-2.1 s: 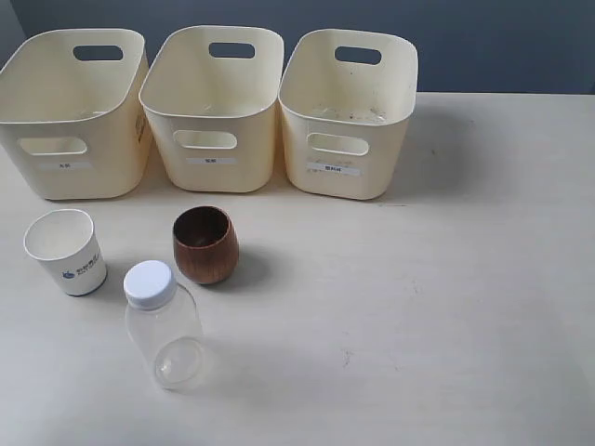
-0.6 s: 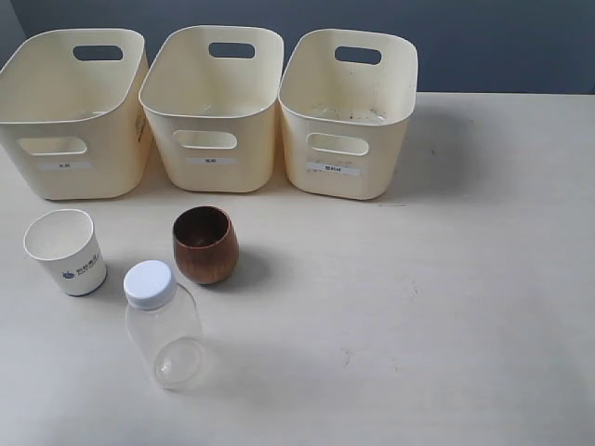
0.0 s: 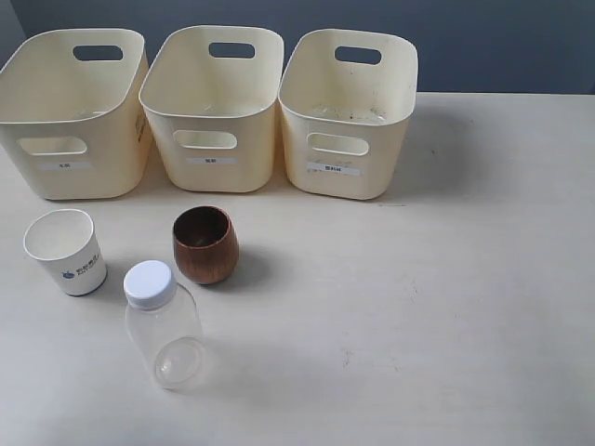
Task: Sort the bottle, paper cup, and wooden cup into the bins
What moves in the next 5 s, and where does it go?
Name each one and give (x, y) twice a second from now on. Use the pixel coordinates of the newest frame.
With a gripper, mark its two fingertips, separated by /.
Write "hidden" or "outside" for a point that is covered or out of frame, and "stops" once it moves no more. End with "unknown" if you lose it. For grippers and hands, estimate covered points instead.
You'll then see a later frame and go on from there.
robot's right gripper: outside outside outside outside (187, 228)/(187, 228) (228, 270)/(228, 270) (206, 293)/(206, 293) (168, 341)/(215, 251) (149, 317)/(217, 226) (120, 335)/(186, 244) (97, 322)/(162, 237)

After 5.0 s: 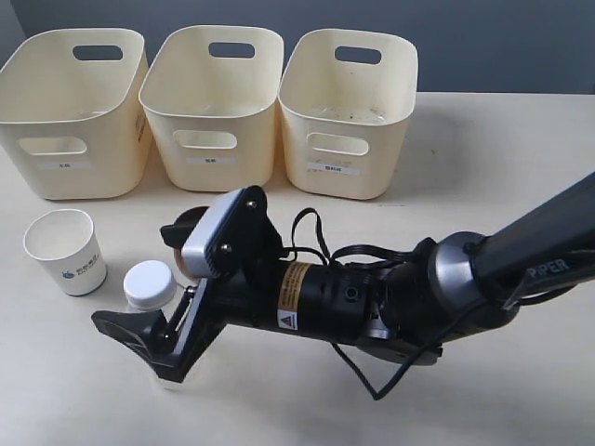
clear plastic bottle with white cap: (165, 324) (166, 321) (159, 236) (336, 45) (350, 29) (354, 88) (351, 111) stops
robot's right gripper: (97, 322)/(162, 237) (107, 310)/(140, 261) (92, 206)/(130, 161) outside outside (338, 61)/(367, 55) (336, 72)/(373, 65) (321, 10)/outside (198, 133)/(219, 83) (173, 250)/(188, 203) (187, 271)/(202, 227)

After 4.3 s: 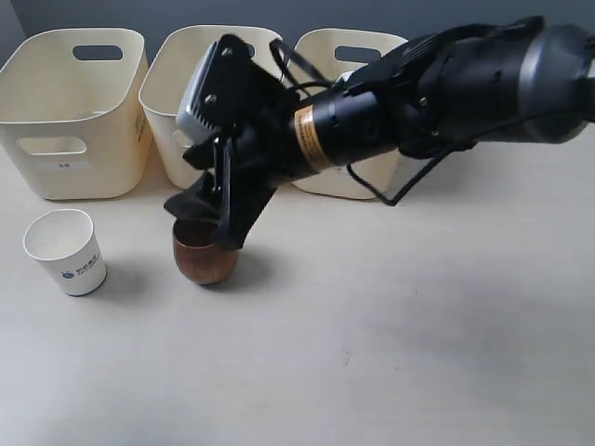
brown wooden cup: (205, 245) (205, 245) (205, 245) (205, 245) (209, 223) (200, 161) (184, 79) (184, 79) (181, 82) (158, 58) (154, 48)
robot's right gripper: (169, 207)/(187, 158) (186, 272)/(201, 228) (190, 266)/(206, 223) (190, 266)/(206, 223) (207, 261)/(210, 253) (187, 193)/(190, 186) (180, 115)/(182, 106) (177, 117)/(180, 108) (178, 120)/(180, 112) (145, 87)/(149, 79) (144, 88)/(147, 79)

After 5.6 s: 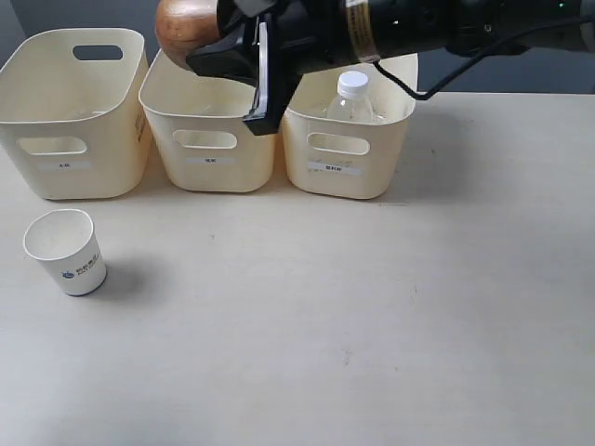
brown wooden cup: (200, 30) (206, 45) (68, 11) (78, 45) (90, 66) (103, 82) (116, 99) stops
robot's right gripper: (186, 65)/(188, 57) (198, 81)/(199, 74) (68, 27)/(70, 20) (74, 74)/(77, 69) (82, 86)/(88, 78) (33, 43)/(54, 14) outside outside (48, 189)/(51, 162) (20, 246)/(26, 194) (35, 274)/(40, 225)

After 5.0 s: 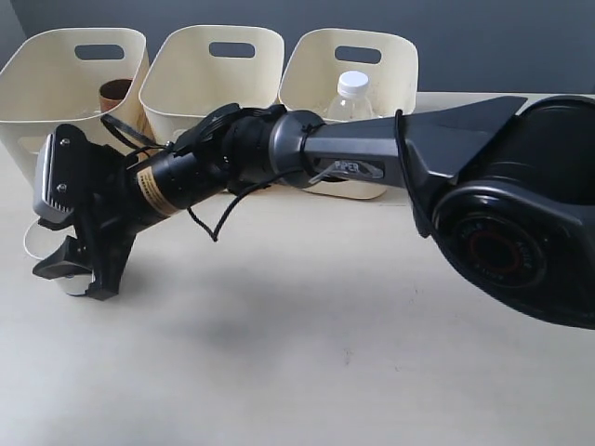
white paper cup: (67, 252) (70, 245) (97, 208) (158, 126) (219, 43) (223, 67) (226, 82) (221, 131) (237, 123) (233, 111) (228, 102)
robot's right gripper: (35, 274)/(40, 225) (53, 269)/(58, 237) (51, 245)/(51, 243) (21, 9)/(22, 6) (202, 46)/(203, 44) (210, 76)/(211, 75) (209, 84)/(210, 83) (197, 95)/(217, 77) (203, 34)/(203, 34) outside outside

